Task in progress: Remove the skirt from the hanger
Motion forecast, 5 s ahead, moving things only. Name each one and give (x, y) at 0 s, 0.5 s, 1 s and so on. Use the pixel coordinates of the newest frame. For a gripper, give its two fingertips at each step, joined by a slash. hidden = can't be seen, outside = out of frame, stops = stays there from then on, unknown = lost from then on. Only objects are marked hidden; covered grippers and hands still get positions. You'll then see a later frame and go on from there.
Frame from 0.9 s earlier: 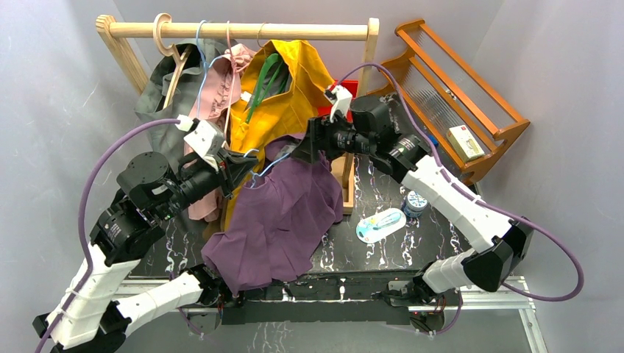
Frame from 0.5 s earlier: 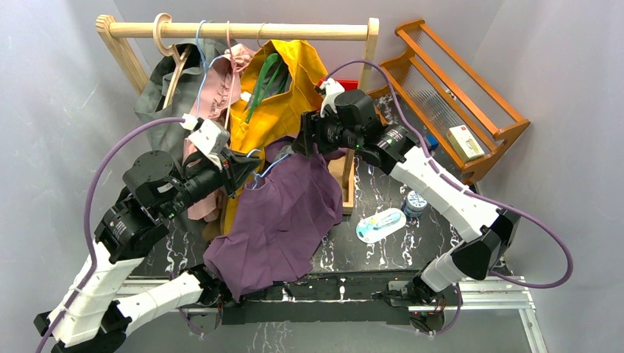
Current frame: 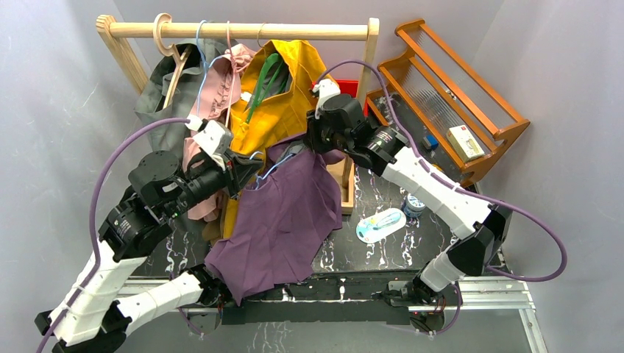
purple skirt: (277, 221) (279, 213) (284, 220) (303, 224) (338, 208) (374, 173) (380, 157) (380, 128) (367, 96) (348, 115) (341, 128)
light blue wire hanger: (278, 188) (274, 185) (282, 166) (285, 147) (282, 141) (278, 148) (275, 154) (272, 158) (270, 161) (272, 163) (275, 165)
robot's left gripper: (263, 160)/(263, 161) (251, 165)/(252, 166) (242, 154)/(243, 154) (261, 120)/(262, 120) (254, 121)/(255, 121) (251, 125)/(252, 125) (250, 130)/(251, 130) (246, 133)/(247, 133) (238, 137)/(239, 137) (244, 137)/(245, 137) (249, 138)/(250, 138)
robot's right gripper: (305, 139)/(308, 138) (323, 131)/(323, 131) (321, 147)/(321, 147) (332, 150)/(332, 150) (378, 117)/(378, 117) (393, 76)/(393, 76) (403, 50)/(403, 50) (395, 4)/(395, 4) (353, 7)/(353, 7) (337, 62)/(337, 62) (330, 121)/(337, 122)

